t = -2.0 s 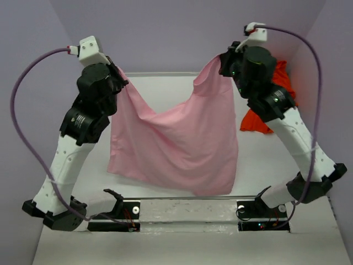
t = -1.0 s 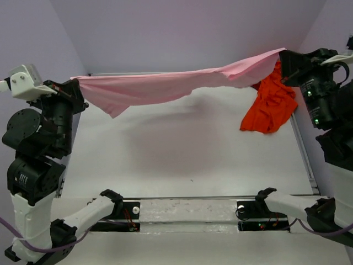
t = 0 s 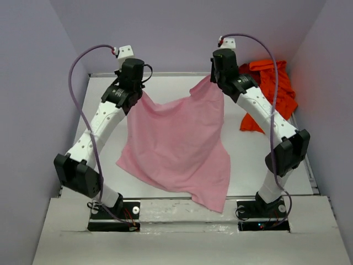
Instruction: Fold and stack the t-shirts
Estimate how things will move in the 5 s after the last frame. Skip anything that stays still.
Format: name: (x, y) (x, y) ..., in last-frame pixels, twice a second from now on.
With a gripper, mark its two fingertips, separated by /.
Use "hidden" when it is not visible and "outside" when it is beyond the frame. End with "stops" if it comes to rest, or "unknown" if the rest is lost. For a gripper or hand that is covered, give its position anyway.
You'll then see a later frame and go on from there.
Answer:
pink t-shirt: (180, 142) (174, 132) (176, 136) (177, 144) (178, 147) (175, 140) (173, 129) (174, 134) (176, 140) (176, 140) (175, 135)
left gripper: (140, 91)/(142, 91) (124, 86)/(126, 87) (137, 98)/(139, 99) (131, 115)/(133, 115) (129, 126)/(130, 127) (130, 99)/(131, 99) (124, 88)/(125, 89) (125, 99)/(127, 99) (126, 113)/(128, 113) (128, 111)/(130, 112) (130, 98)/(132, 98)
right gripper: (211, 78)/(213, 79) (216, 80)/(218, 81) (223, 99)/(225, 100) (227, 112)/(228, 113) (229, 120)/(231, 121) (225, 97)/(227, 98) (224, 81)/(226, 82) (226, 89)/(227, 90) (229, 105)/(231, 107) (226, 107)/(228, 108) (221, 94)/(223, 95)

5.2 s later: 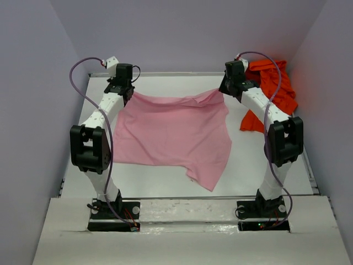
left gripper: (131, 92)/(133, 93) (124, 105)/(126, 105) (126, 116)/(127, 117) (125, 125)/(130, 122) (120, 124)/(130, 115) (124, 124)/(137, 113) (128, 139)/(143, 130) (125, 145)/(141, 136) (126, 143)/(142, 134) (126, 141)/(142, 133) (126, 139)/(142, 131)
right gripper: (219, 89)/(221, 91) (221, 102)/(223, 103) (223, 114)/(225, 115) (222, 119)/(229, 121) (216, 115)/(233, 120) (212, 121)/(231, 126) (207, 141)/(228, 145) (209, 160)/(231, 161) (204, 156)/(225, 156) (192, 138)/(210, 138) (179, 119)/(195, 120)

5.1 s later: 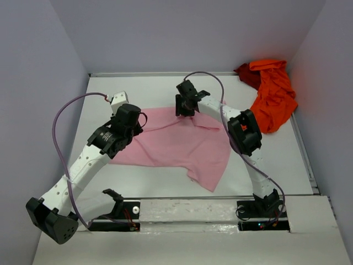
pink t-shirt: (176, 140) (176, 140) (176, 140) (176, 141) (181, 129) (183, 124) stops
left gripper: (126, 139)/(142, 131) (124, 140)/(140, 132) (124, 141)/(140, 132) (124, 139)/(141, 130) (122, 137)/(139, 128) (122, 137)/(139, 128) (127, 135)/(143, 127) (135, 132)/(151, 124) stops
right gripper: (176, 116)/(192, 116) (174, 112)/(190, 113) (174, 116)/(190, 116) (174, 118)/(190, 117) (179, 106)/(195, 107) (180, 92)/(197, 95) (191, 109)/(210, 113) (213, 155)/(234, 159) (220, 167)/(239, 170) (214, 166)/(231, 167) (213, 162)/(229, 163)

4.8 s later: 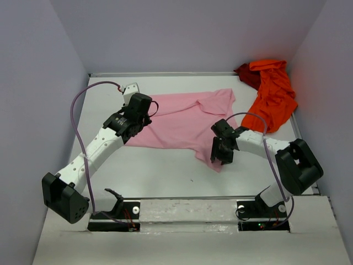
left gripper: (136, 130)/(152, 122) (136, 130)/(152, 122) (136, 130)/(152, 122) (136, 131)/(151, 123) (131, 137)/(146, 128) (123, 142)/(139, 131) (119, 145)/(137, 132) (117, 150)/(136, 137) (117, 148)/(135, 135) (118, 145)/(134, 133) (118, 144)/(130, 136)
right gripper: (212, 163)/(228, 163) (214, 161)/(231, 162) (213, 165)/(231, 165) (214, 167)/(225, 167) (217, 168)/(219, 168) (215, 166)/(218, 166) (213, 163)/(216, 163) stops

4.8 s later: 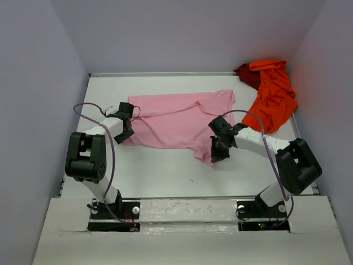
pink t-shirt: (183, 123) (183, 123) (182, 123) (180, 121) (180, 117) (180, 114) (180, 112) stops
left gripper: (118, 144)/(133, 132) (118, 146)/(126, 141) (121, 143)/(124, 142) (126, 133)/(128, 133) (125, 124)/(127, 124) (125, 115)/(126, 115) (123, 108)/(125, 108) (122, 106)/(126, 103) (122, 114)/(132, 106) (134, 119)/(148, 111) (140, 121)/(158, 114)
right gripper: (212, 162)/(215, 162) (211, 161)/(214, 160) (210, 155)/(213, 155) (211, 142)/(214, 141) (213, 124)/(216, 124) (216, 105)/(218, 106) (218, 98)/(221, 99) (219, 94)/(226, 96) (217, 98)/(236, 102) (215, 107)/(235, 111) (214, 114)/(233, 117)

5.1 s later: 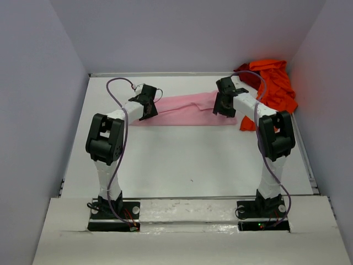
pink t-shirt: (181, 111) (179, 110) (177, 113) (181, 116) (184, 118) (184, 121) (184, 121) (176, 119) (172, 119) stops
left gripper: (140, 120)/(158, 114) (136, 120)/(153, 115) (137, 132)/(154, 128) (147, 140)/(165, 137) (150, 147)/(169, 145) (145, 152)/(164, 150) (145, 153)/(165, 151) (145, 155)/(165, 153) (147, 147)/(164, 144) (144, 117)/(160, 111) (132, 106)/(147, 99)
right gripper: (214, 114)/(233, 117) (210, 115)/(227, 118) (204, 107)/(218, 109) (205, 108)/(220, 110) (208, 106)/(223, 107) (207, 95)/(223, 98) (201, 102)/(215, 105) (192, 95)/(205, 100) (185, 90)/(197, 94) (176, 79)/(192, 81) (146, 142)/(163, 135)

